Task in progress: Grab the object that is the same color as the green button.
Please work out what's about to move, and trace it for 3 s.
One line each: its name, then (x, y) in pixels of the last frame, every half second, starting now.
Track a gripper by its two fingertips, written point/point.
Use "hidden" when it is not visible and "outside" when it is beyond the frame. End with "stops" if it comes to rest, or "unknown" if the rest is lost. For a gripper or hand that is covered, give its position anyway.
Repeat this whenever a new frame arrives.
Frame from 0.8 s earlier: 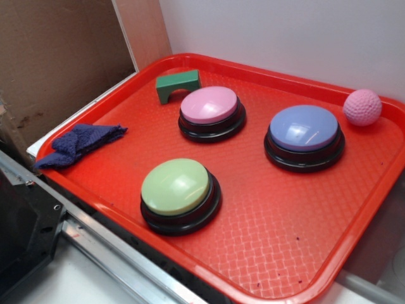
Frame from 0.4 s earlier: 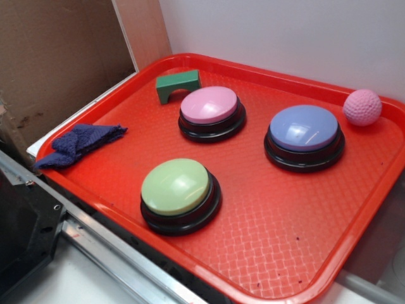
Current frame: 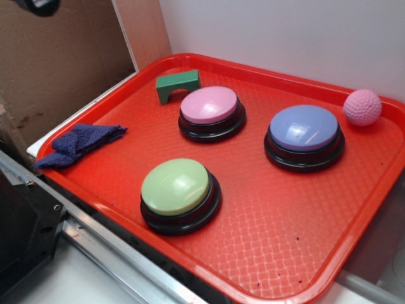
green arch block: (178, 85) (178, 85) (178, 85) (178, 85) (175, 82) (168, 74) (160, 66)
robot's right gripper: outside/(52, 7) (99, 26)/(113, 41) (143, 40)/(151, 61) (166, 62)/(172, 82) (172, 74)/(178, 95) (177, 79)/(180, 94) (162, 69)/(171, 84)

